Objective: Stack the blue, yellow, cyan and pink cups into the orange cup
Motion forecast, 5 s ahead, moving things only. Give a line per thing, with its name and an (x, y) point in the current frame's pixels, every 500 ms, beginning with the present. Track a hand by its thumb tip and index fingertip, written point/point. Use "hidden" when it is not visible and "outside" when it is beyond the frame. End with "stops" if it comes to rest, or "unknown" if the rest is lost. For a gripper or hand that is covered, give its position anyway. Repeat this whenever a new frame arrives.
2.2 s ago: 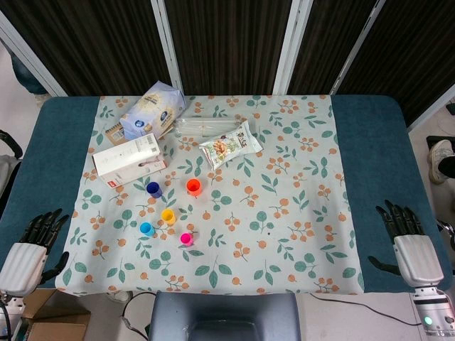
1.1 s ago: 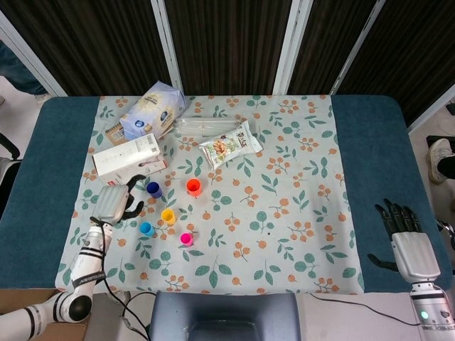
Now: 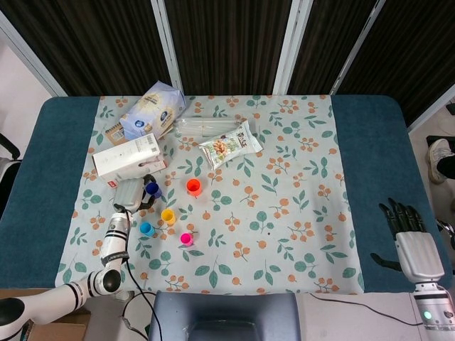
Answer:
dark blue cup: (154, 190) (160, 183) (180, 176) (190, 181) (193, 185) stops
yellow cup: (168, 217) (168, 217) (168, 217) (168, 217) (168, 217) (168, 217) (168, 217) (168, 217) (169, 215) (172, 193) (182, 178)
left robot hand: (153, 197)/(155, 182) (159, 190)/(161, 175) (179, 183)/(181, 168) (188, 187)/(191, 173) (189, 191)/(192, 166) (188, 208)/(194, 179) (178, 217)/(184, 193) (166, 224)/(172, 206) (168, 221)/(172, 206) (171, 199)/(173, 185) (181, 185)/(182, 170)

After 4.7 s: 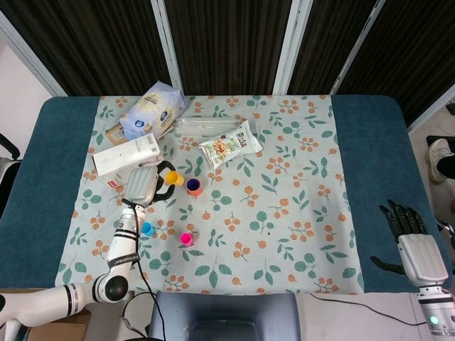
yellow cup: (174, 178) (187, 178) (192, 183) stops
cyan cup: (147, 229) hidden (147, 229) (147, 229) (147, 229) (147, 229) (147, 229) (146, 228) (157, 207) (174, 185) (188, 179)
left robot hand: (173, 185)/(174, 170) (186, 185)/(188, 170) (191, 189)/(192, 171) (184, 199)/(187, 165) (158, 226)/(166, 193) (148, 234)/(153, 207) (145, 238)/(149, 218) (147, 236)/(150, 221) (158, 214)/(160, 200) (176, 191)/(177, 178) (189, 185)/(191, 172)

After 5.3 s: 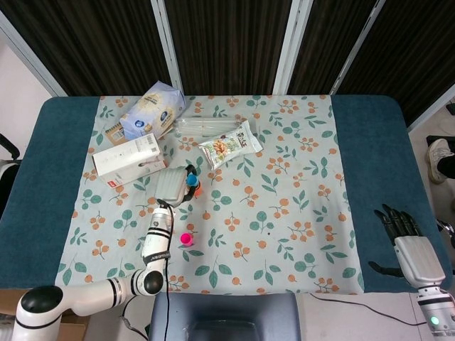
pink cup: (186, 239) (186, 239) (186, 239) (186, 239) (186, 239) (186, 239) (188, 241) (187, 234) (183, 205) (181, 177) (192, 180)
left robot hand: (194, 187)/(196, 174) (194, 191)/(196, 160) (186, 213)/(191, 188) (176, 242)/(182, 217) (177, 247)/(183, 223) (182, 248)/(187, 229) (186, 248)/(189, 234) (185, 241)/(189, 227) (182, 211)/(183, 198) (181, 184)/(181, 171) (190, 185)/(192, 172)

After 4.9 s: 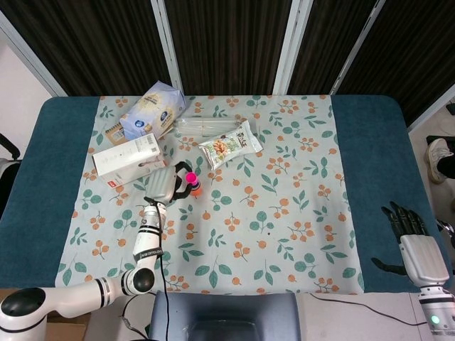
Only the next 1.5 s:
left robot hand: (190, 185)/(191, 171) (191, 188)/(192, 171) (179, 200)/(177, 165) (127, 234)/(131, 197)

